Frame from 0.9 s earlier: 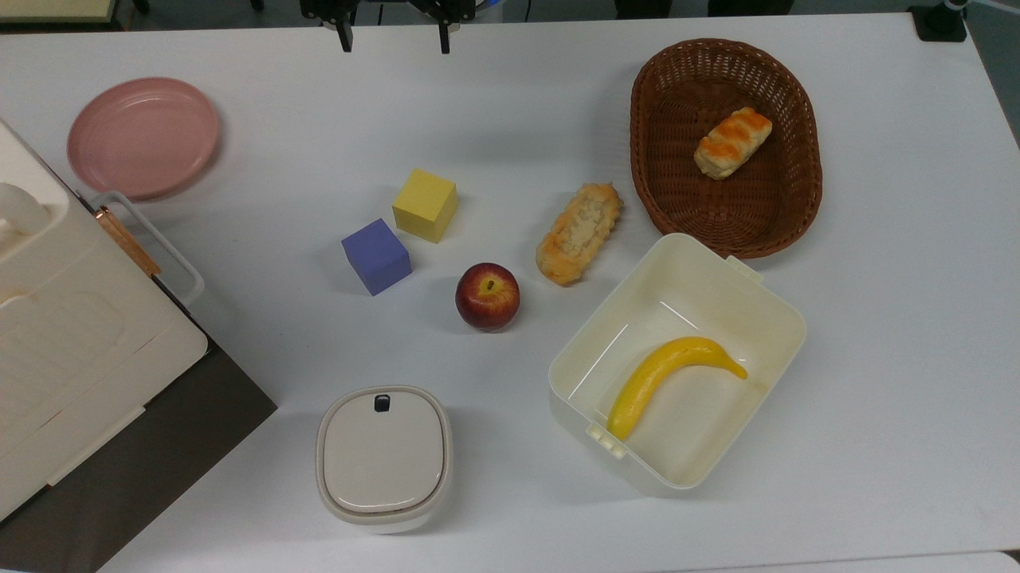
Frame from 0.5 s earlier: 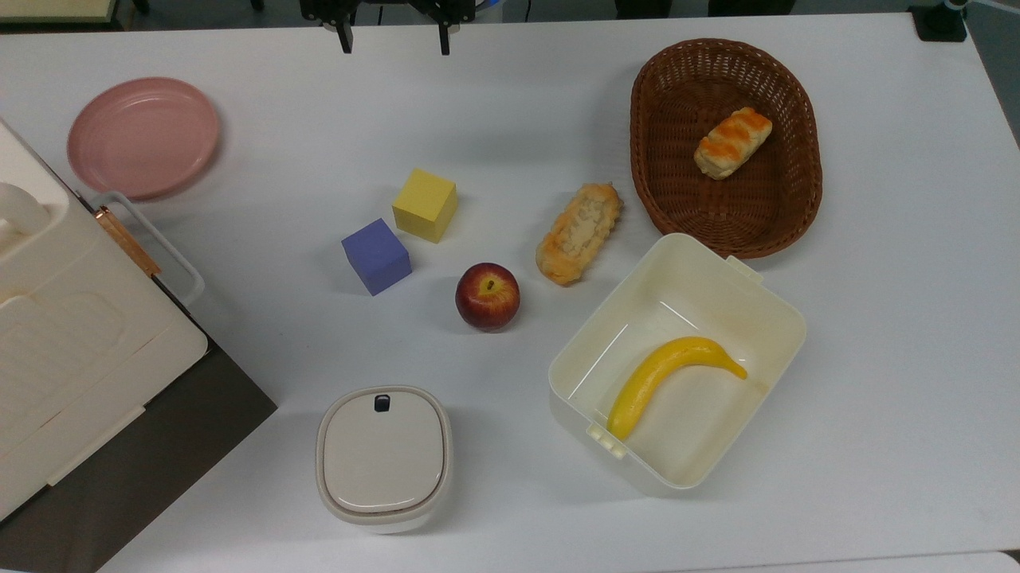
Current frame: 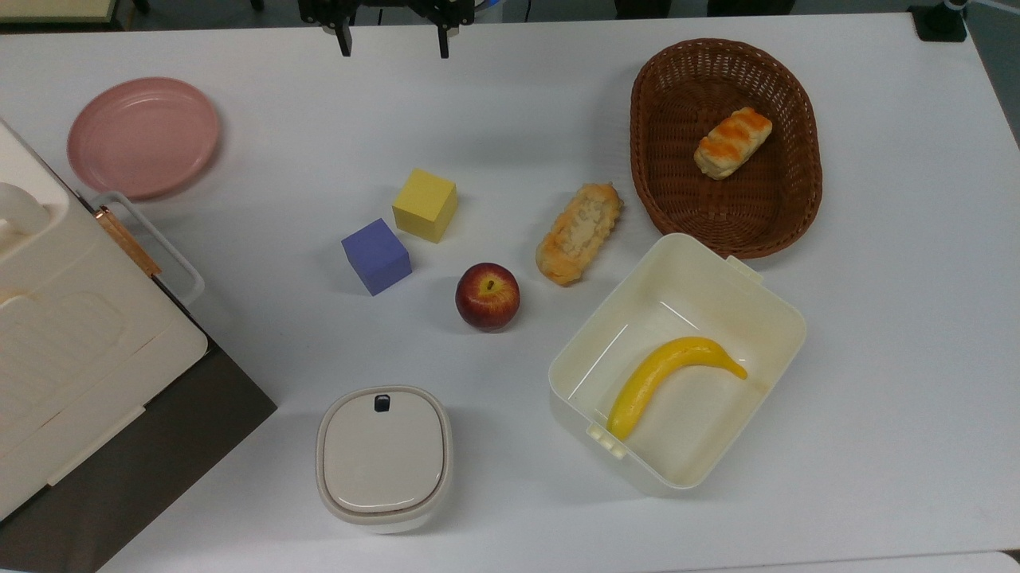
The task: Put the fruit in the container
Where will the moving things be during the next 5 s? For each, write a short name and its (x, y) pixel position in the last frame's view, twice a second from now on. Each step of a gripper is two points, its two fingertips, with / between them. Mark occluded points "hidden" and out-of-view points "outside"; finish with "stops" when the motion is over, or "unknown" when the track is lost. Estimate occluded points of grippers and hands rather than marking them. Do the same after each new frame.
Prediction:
red apple: (488, 296) (488, 296) (488, 296) (488, 296) (488, 296) (488, 296) (488, 296) (490, 293) (510, 278) (588, 246) (636, 278)
gripper: (353, 50)/(441, 52) (355, 60)/(442, 62) (355, 64)/(442, 66) (365, 86)/(451, 87) (405, 155)/(488, 152) (436, 231)/(512, 226) (449, 289)/(520, 283) (460, 295)/(521, 288) (466, 269)/(531, 262) (550, 233)/(623, 223) (624, 261)/(695, 245)

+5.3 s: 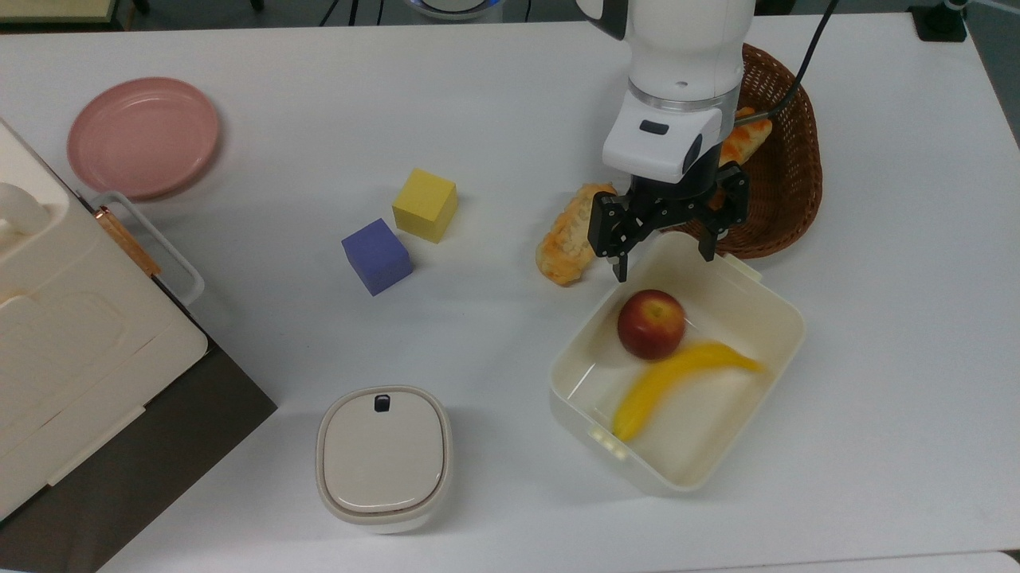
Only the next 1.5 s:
yellow banana: (674, 377) (684, 414) stops
gripper: (623, 274)/(703, 256) (608, 270)/(688, 253) (426, 153)/(513, 156) (329, 50)/(421, 64)

